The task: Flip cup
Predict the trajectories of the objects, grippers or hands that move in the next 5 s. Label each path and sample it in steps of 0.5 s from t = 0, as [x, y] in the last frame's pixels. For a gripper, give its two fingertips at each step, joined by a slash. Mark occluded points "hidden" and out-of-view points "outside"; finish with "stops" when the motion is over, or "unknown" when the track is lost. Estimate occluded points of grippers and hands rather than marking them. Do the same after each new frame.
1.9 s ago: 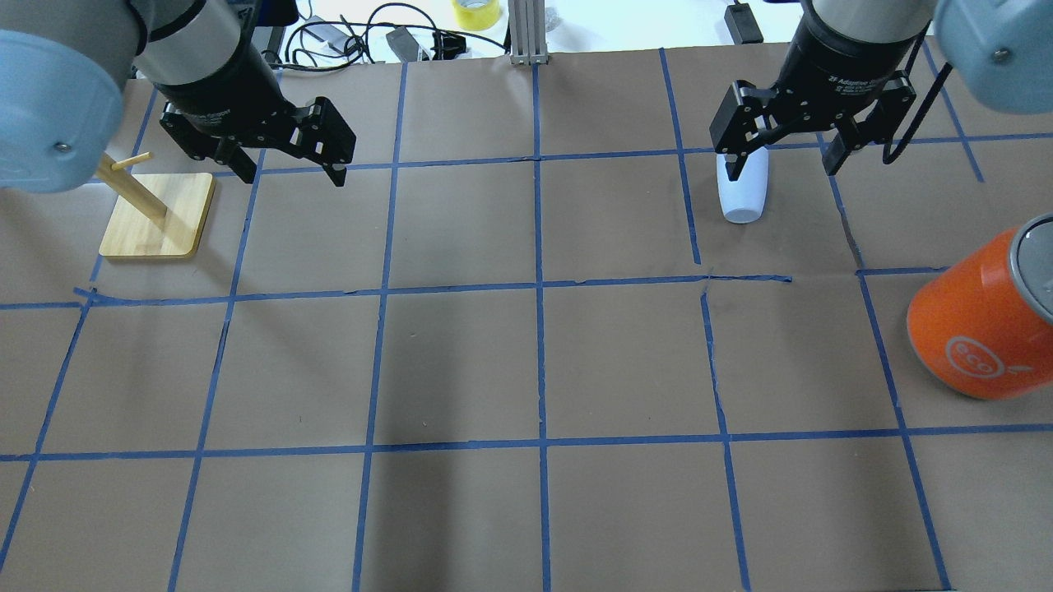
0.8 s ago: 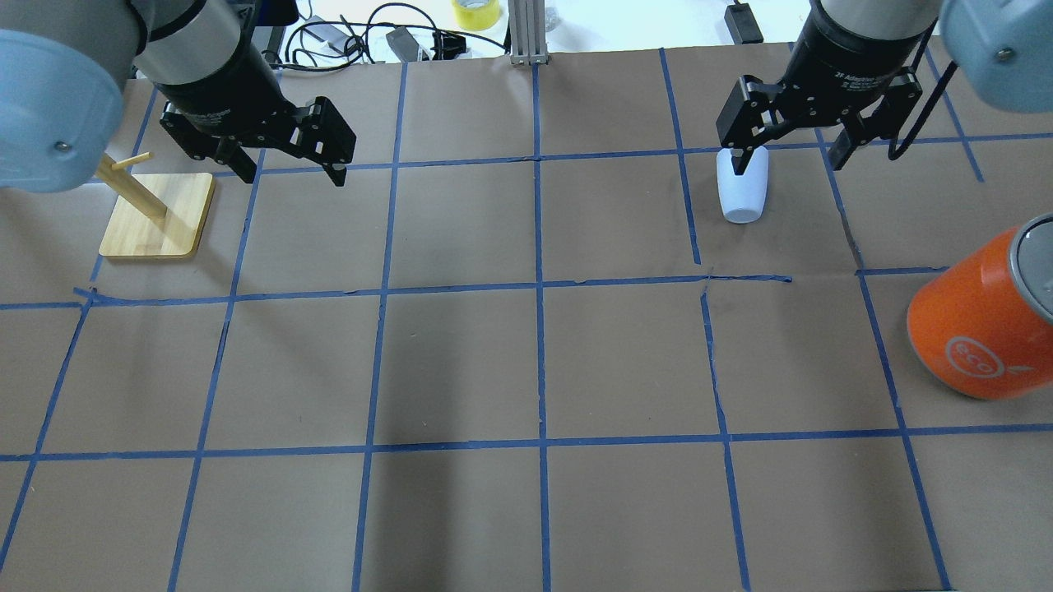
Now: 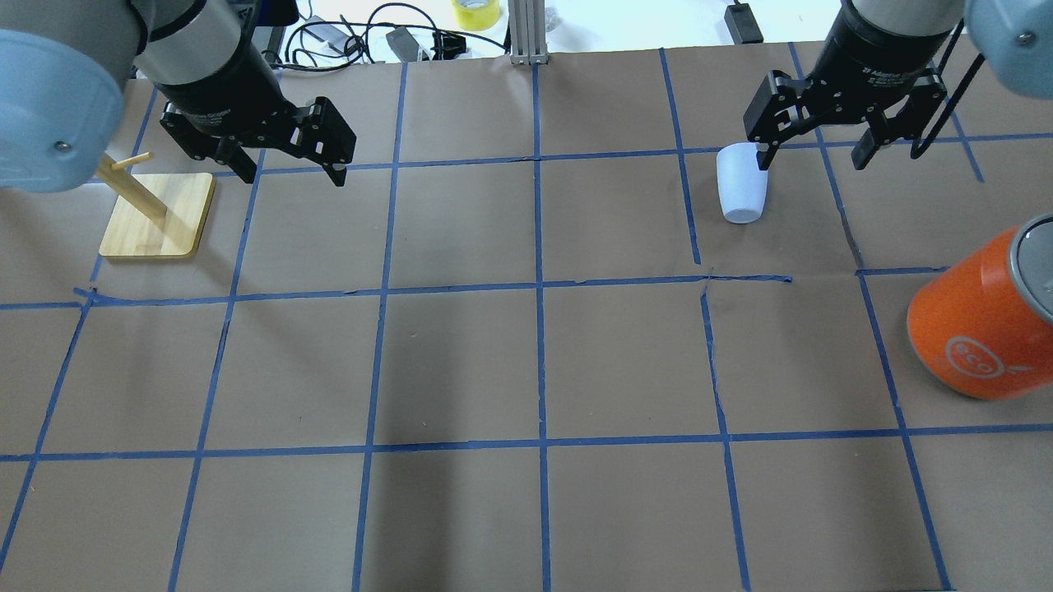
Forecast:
pale blue cup: [742, 183] [742, 183] [742, 183] [742, 183] [742, 183] [743, 183] [744, 184] [688, 179] [628, 173] [567, 167] [509, 212]
robot's right gripper: [765, 163]/[853, 162] [777, 169]/[859, 173] [751, 156]/[818, 160] [735, 169]/[796, 173] [728, 171]/[785, 175] [723, 181]/[779, 185] [722, 187]/[775, 191] [718, 182]/[764, 183] [656, 174]/[702, 160] [575, 195]/[609, 162] [516, 242]/[534, 198]

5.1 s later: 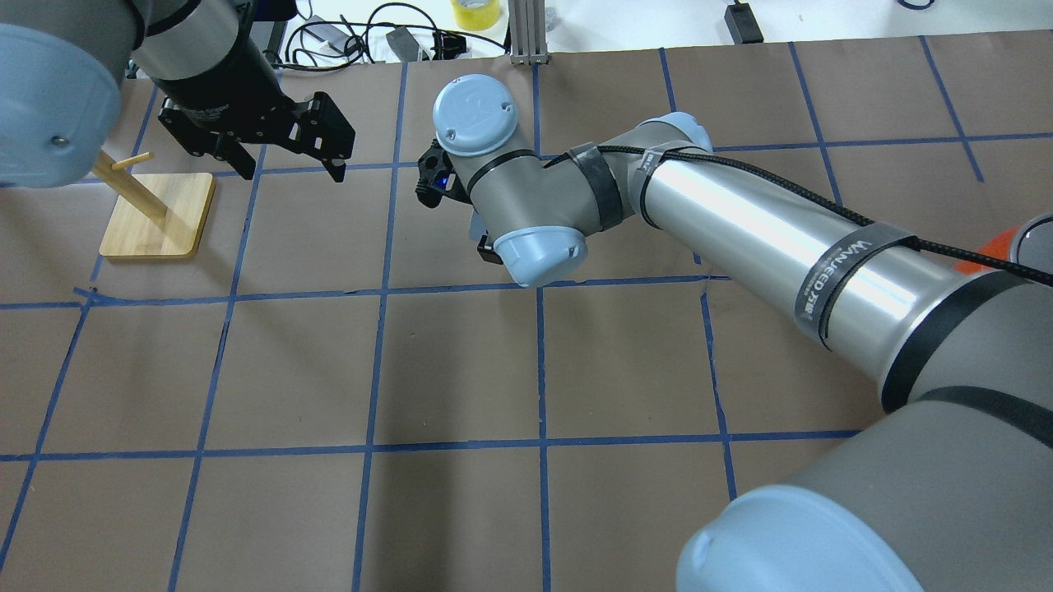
pale blue cup: [497, 222] hidden hidden [476, 263] stops
robot's left gripper: [256, 173]/[338, 174] [256, 172]/[338, 173] [256, 171]/[338, 172] [256, 172]/[338, 173] [255, 172]/[338, 172] [256, 172]/[338, 173] [255, 172]/[338, 172] [255, 172]/[338, 173] [255, 172]/[337, 173] [258, 172]/[340, 173] [279, 173]/[356, 171]
robot's right gripper: [508, 250]/[522, 205] [496, 269]/[488, 223] [498, 276]/[483, 233] [484, 286]/[470, 244] [483, 287]/[470, 245] [485, 284]/[472, 243] [484, 272]/[472, 220] [548, 219]/[542, 163] [640, 183]/[658, 128] [667, 180]/[729, 144] [673, 182]/[752, 162]

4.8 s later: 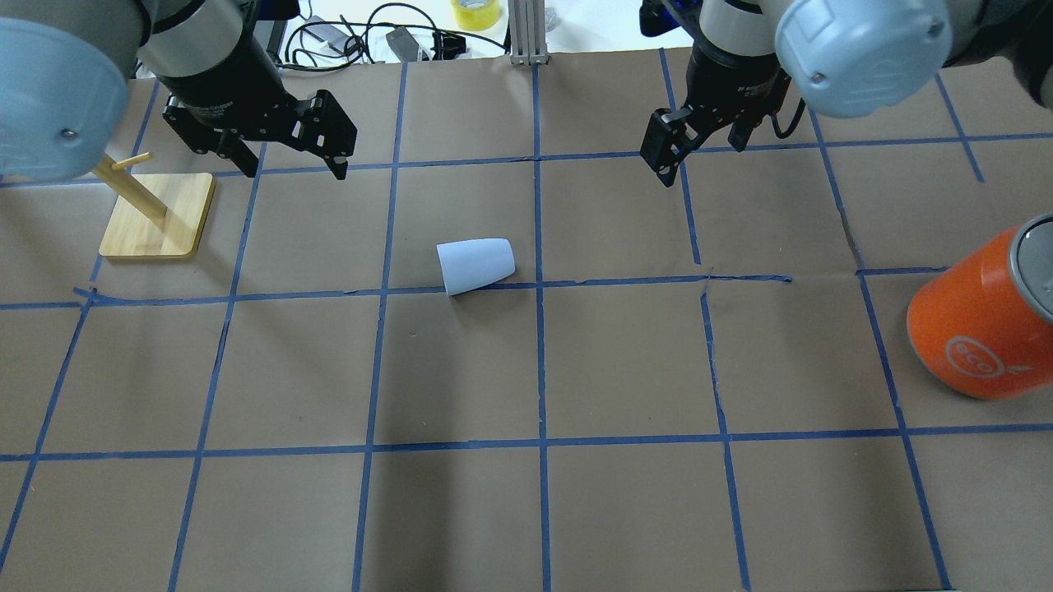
pale blue cup: [476, 265] [476, 265] [476, 265] [476, 265] [476, 265] [476, 265] [479, 260] [465, 229] [411, 195] [337, 176] [299, 181]
robot's left gripper: [262, 171]/[343, 171] [330, 177]/[399, 170] [406, 188]/[460, 170] [411, 208]/[457, 188] [412, 233]/[450, 203] [437, 257]/[469, 221] [463, 246]/[475, 230] [470, 202]/[472, 200] [413, 163]/[415, 162] [340, 151]/[343, 151] [317, 169]/[320, 170]
robot's right gripper: [670, 179]/[746, 157] [682, 184]/[765, 164] [690, 169]/[781, 154] [733, 145]/[826, 141] [749, 138]/[844, 137] stops

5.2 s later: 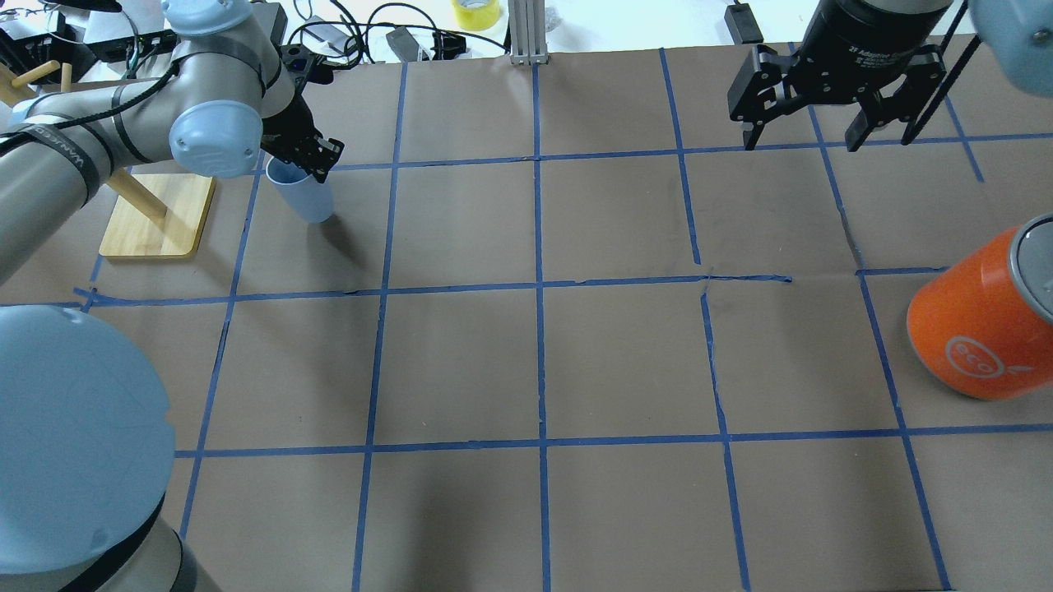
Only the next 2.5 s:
robot's left gripper: [318, 176]/[321, 176] [292, 174]/[334, 182] [257, 182]/[321, 191] [267, 196]/[345, 207] [278, 245]/[360, 254] [279, 247]/[362, 251]

